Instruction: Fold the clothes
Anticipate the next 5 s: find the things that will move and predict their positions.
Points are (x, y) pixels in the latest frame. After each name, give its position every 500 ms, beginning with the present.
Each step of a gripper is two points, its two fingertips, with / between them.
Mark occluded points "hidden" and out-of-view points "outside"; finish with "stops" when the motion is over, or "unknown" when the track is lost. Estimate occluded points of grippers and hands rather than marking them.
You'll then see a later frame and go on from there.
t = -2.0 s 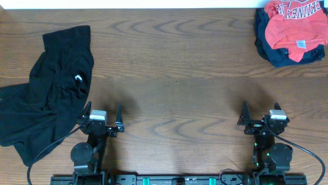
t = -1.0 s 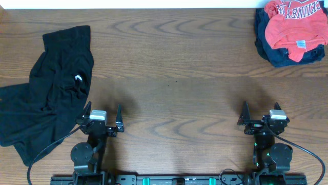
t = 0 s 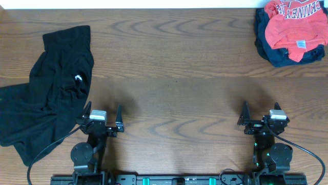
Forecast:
robot's left gripper: (91, 103)/(118, 105) (91, 103)/(118, 105) (92, 104)/(119, 105) (90, 98)/(117, 100) (86, 88)/(114, 86) (86, 59)/(113, 57) (88, 41)/(115, 43) (83, 42)/(109, 44) (62, 55)/(87, 52) (62, 58)/(86, 55) (66, 66)/(85, 64)
robot's right gripper: (246, 101)/(275, 103) (246, 101)/(274, 103) (242, 102)/(270, 102) (239, 102)/(269, 98) (234, 79)/(264, 70) (219, 44)/(242, 31) (213, 39)/(233, 29) (213, 45)/(231, 35) (206, 49)/(223, 40) (204, 49)/(222, 39) (206, 50)/(222, 42)

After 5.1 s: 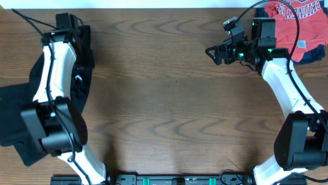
black t-shirt: (50, 98) (50, 98) (50, 98) (51, 97) (81, 91) (89, 90) stops
robot's left gripper: (69, 69)/(86, 67) (68, 77)/(83, 75) (75, 78)/(76, 78) (92, 60)/(93, 60) (170, 49)/(171, 49) (217, 78)/(217, 78) (149, 38)/(176, 39) (78, 50)/(105, 41) (57, 60)/(84, 48) (58, 61)/(84, 50) (58, 63)/(85, 52)
robot's right gripper: (207, 51)/(223, 43) (208, 51)/(225, 44) (208, 51)/(225, 43) (210, 46)/(225, 39) (237, 34)/(252, 33) (269, 24)/(281, 25) (236, 32)/(249, 32) (173, 60)/(192, 49) (171, 78)/(185, 70) (173, 82)/(183, 76) (173, 82)/(178, 80)

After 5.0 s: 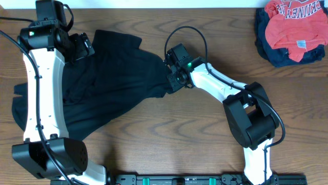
black t-shirt: (90, 90) (91, 89) (151, 80) (153, 81) stops
robot's left gripper: (58, 63)/(85, 52) (61, 64)/(88, 54) (86, 76)/(112, 69) (110, 91)/(134, 91) (125, 114)/(148, 115) (135, 133)/(154, 135) (135, 141)/(153, 142) (137, 141)/(153, 141) (136, 144)/(148, 143) (138, 142)/(141, 142) (135, 128)/(135, 128)
robot's right gripper: (173, 82)/(178, 80) (184, 73)/(184, 73) (235, 50)/(236, 50) (224, 51)/(242, 52) (225, 49)/(244, 49) (226, 49)/(244, 49) (226, 50)/(244, 50) (226, 51)/(244, 51) (226, 53)/(244, 52) (226, 53)/(244, 52) (223, 57)/(241, 57)

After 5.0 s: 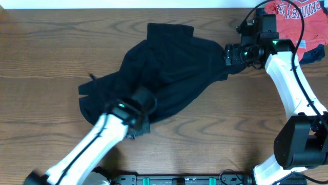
black t-shirt: (154, 79) (155, 72) (155, 72) (154, 71) (153, 71) (152, 71) (162, 66) (173, 66) (159, 85) (172, 41) (174, 18)
robot's left gripper: (135, 128)/(135, 128) (112, 101)/(113, 101) (114, 91)/(115, 91) (102, 84)/(102, 84) (98, 82)/(99, 82) (98, 82)/(99, 82) (84, 62)/(85, 61) (37, 67)/(38, 66) (19, 63)/(20, 63) outside outside
robot's right gripper: (223, 57)/(241, 57) (225, 65)/(243, 66) (221, 64)/(238, 64) (220, 73)/(234, 74) (218, 77)/(232, 78) (222, 80)/(222, 80) (235, 56)/(235, 56) (307, 21)/(307, 21) (321, 3)/(321, 3) outside outside

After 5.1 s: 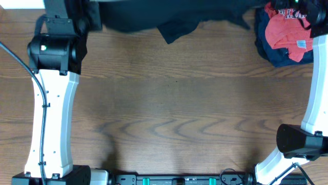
black t-shirt: (174, 13) (179, 59) (179, 70) (179, 81) (179, 83) (178, 81) (177, 79) stops
robot's left gripper: (81, 10)/(82, 10) (90, 74)/(91, 74) (96, 92)/(97, 92) (104, 126)/(104, 126) (109, 132)/(110, 132) (110, 117)/(111, 116) (110, 99)/(111, 99) (113, 97)/(115, 96) (103, 98)/(120, 92) (94, 57)/(115, 52) (94, 53)/(111, 52)
robot's right gripper: outside (259, 39)/(259, 39) (262, 58)/(262, 58) (255, 101)/(255, 101) (251, 108)/(251, 108) (251, 92)/(251, 92) (248, 77)/(248, 77) (243, 72)/(244, 72) (239, 68)/(251, 70) (236, 43)/(254, 42) (230, 49)/(247, 47)

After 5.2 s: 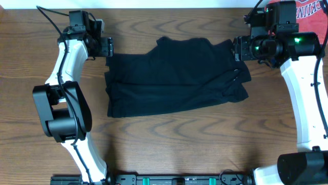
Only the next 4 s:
black t-shirt: (177, 79) (177, 79) (177, 79) (176, 78) (174, 75) (172, 73) stops
robot's left gripper: (95, 49)/(112, 49) (98, 55)/(115, 57) (106, 58)/(120, 61) (111, 56)/(111, 56) (96, 41)/(96, 41) (105, 53)/(105, 53) stops
robot's right gripper: (231, 49)/(247, 47) (231, 50)/(248, 49) (231, 51)/(248, 50) (231, 47)/(248, 45) (227, 48)/(245, 47) (217, 32)/(233, 30) (214, 38)/(228, 37) (212, 44)/(224, 43) (218, 41)/(218, 41)

